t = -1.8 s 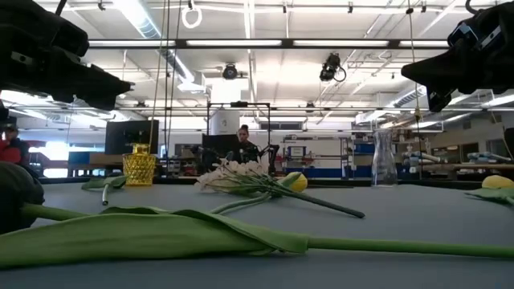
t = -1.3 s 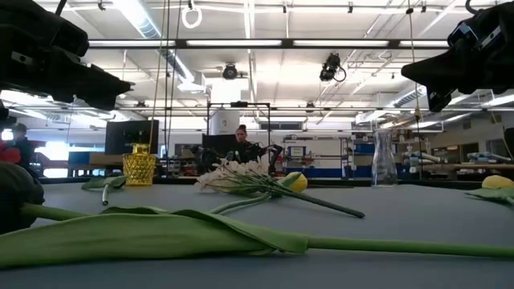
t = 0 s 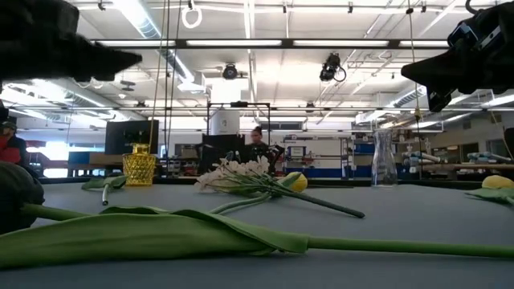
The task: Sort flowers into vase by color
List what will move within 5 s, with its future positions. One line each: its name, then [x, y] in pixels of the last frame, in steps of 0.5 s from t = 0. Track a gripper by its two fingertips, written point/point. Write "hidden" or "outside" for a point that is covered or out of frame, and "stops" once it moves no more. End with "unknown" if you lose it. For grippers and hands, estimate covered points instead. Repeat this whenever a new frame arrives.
white flower bunch: [261, 184] [261, 184] [261, 184] [261, 184] [260, 184] [255, 174] [264, 121] [308, 92] [351, 64] [361, 83] [363, 108]
yellow tulip: [273, 192] [273, 192] [273, 192] [273, 192] [274, 192] [279, 192] [294, 190] stops
robot's left gripper: [140, 54]/[134, 52] [142, 47]/[139, 33] [164, 49]/[163, 36] [177, 77]/[179, 66] [165, 101]/[169, 88] [164, 103]/[167, 91] [164, 103]/[167, 91] [167, 97]/[171, 89] [169, 93]/[176, 83] [177, 102]/[187, 93] [179, 106]/[189, 98]
robot's right gripper: [403, 70]/[401, 72] [403, 38]/[401, 41] [372, 72]/[373, 75] [291, 100]/[300, 114] [246, 157]/[267, 169] [251, 186]/[259, 190] [256, 92]/[257, 92] [326, 55]/[327, 55] [358, 44]/[359, 44] [362, 58]/[363, 58] [363, 92]/[366, 92]

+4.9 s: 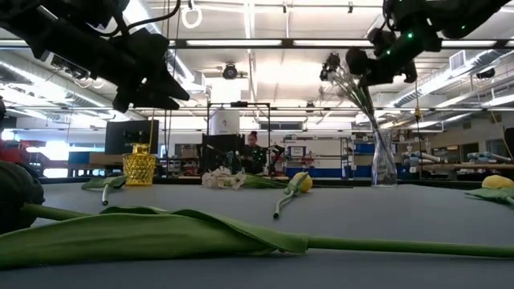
yellow tulip: [500, 193] [500, 193] [500, 193] [500, 193] [500, 193] [498, 194] [472, 179] [434, 134] [397, 77] [389, 44] [389, 44]
robot's left gripper: [179, 106]/[189, 98] [177, 111]/[187, 101] [172, 122]/[182, 111] [164, 133]/[174, 124] [161, 136]/[170, 128] [161, 136]/[169, 129] [159, 138]/[167, 131] [160, 138]/[167, 131] [175, 120]/[182, 111] [181, 112]/[188, 101] [181, 111]/[189, 99]
robot's right gripper: [359, 84]/[362, 84] [373, 101]/[383, 103] [397, 104]/[418, 109] [421, 109]/[450, 118] [470, 157]/outside [482, 200]/outside [470, 199]/[473, 199] [396, 125]/[397, 126] [374, 69]/[375, 69] [387, 32]/[388, 33] [386, 33]/[387, 33]

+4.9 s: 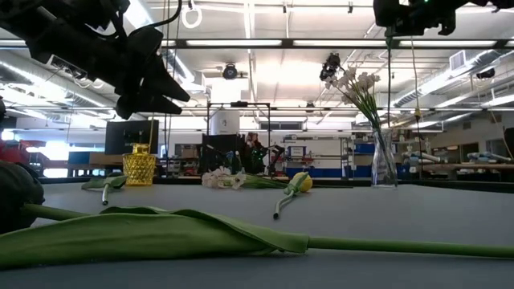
yellow tulip: [389, 44] [389, 44] [387, 48] [382, 69] [387, 96] [390, 106] stops
yellow tulip: [294, 190] [294, 190] [294, 190] [294, 190] [294, 190] [294, 190] [294, 190] [298, 168] [299, 88] [289, 16] [288, 13]
robot's left gripper: [181, 111]/[189, 99] [181, 111]/[189, 99] [181, 111]/[189, 99] [182, 110]/[190, 97] [192, 96]/[200, 80] [248, 110]/[261, 96] [288, 171]/[309, 161] [287, 198]/[293, 196] [291, 67]/[292, 67] outside outside
robot's right gripper: [386, 33]/[387, 33] [385, 34]/[386, 34] [384, 35]/[385, 35] [375, 57]/[385, 58] [390, 58]/[407, 62] [379, 24]/[394, 33] [375, 1]/[387, 11] outside/[381, 9] outside outside outside

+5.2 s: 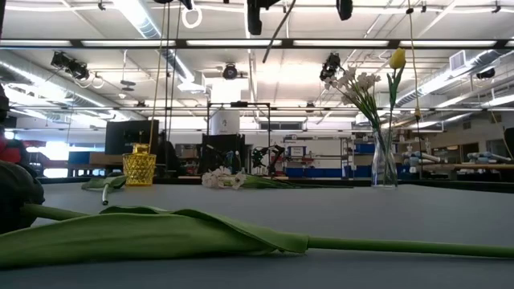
yellow tulip: [288, 11] [326, 28] [371, 39] [375, 63] [380, 88] [382, 103] stops
robot's right gripper: outside [325, 10]/[326, 10] [367, 21]/[368, 21] [375, 28]/[376, 28] [370, 55]/[370, 55] [374, 80]/[385, 81] [375, 34]/[387, 45] [316, 32]/[322, 45] [288, 135]/[290, 136] [272, 159]/[274, 159] [285, 186]/[286, 185]

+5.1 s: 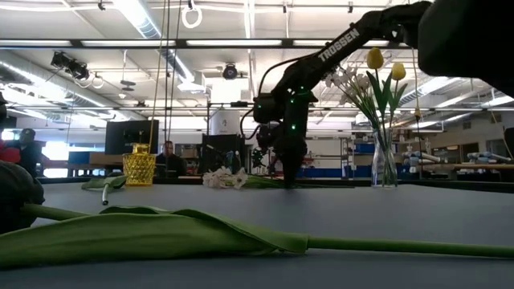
white flower bunch: [262, 181] [271, 177] [299, 124] [327, 71] [355, 18] [370, 18] [382, 22] [391, 34] [393, 45] [389, 57] [387, 106]
robot's right gripper: [284, 186]/[285, 185] [284, 176]/[284, 176] [267, 94]/[267, 94] [288, 52]/[288, 52] [353, 6]/[353, 6] [379, 8]/[379, 8] [380, 19]/[380, 19] [392, 37]/[392, 37] [388, 54]/[388, 54] [377, 66]/[377, 66] [378, 85]/[386, 85]

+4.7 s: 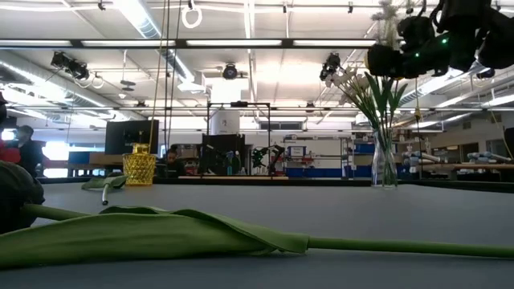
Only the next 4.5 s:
white flower bunch: [387, 63] [388, 106] stops
robot's right gripper: [381, 69]/[384, 70] [376, 86]/[386, 86] [379, 61]/[390, 62] [356, 36]/[359, 46] [365, 86]/[373, 104] [353, 64]/[361, 83] [363, 61]/[363, 69] [490, 32]/[501, 43] outside outside

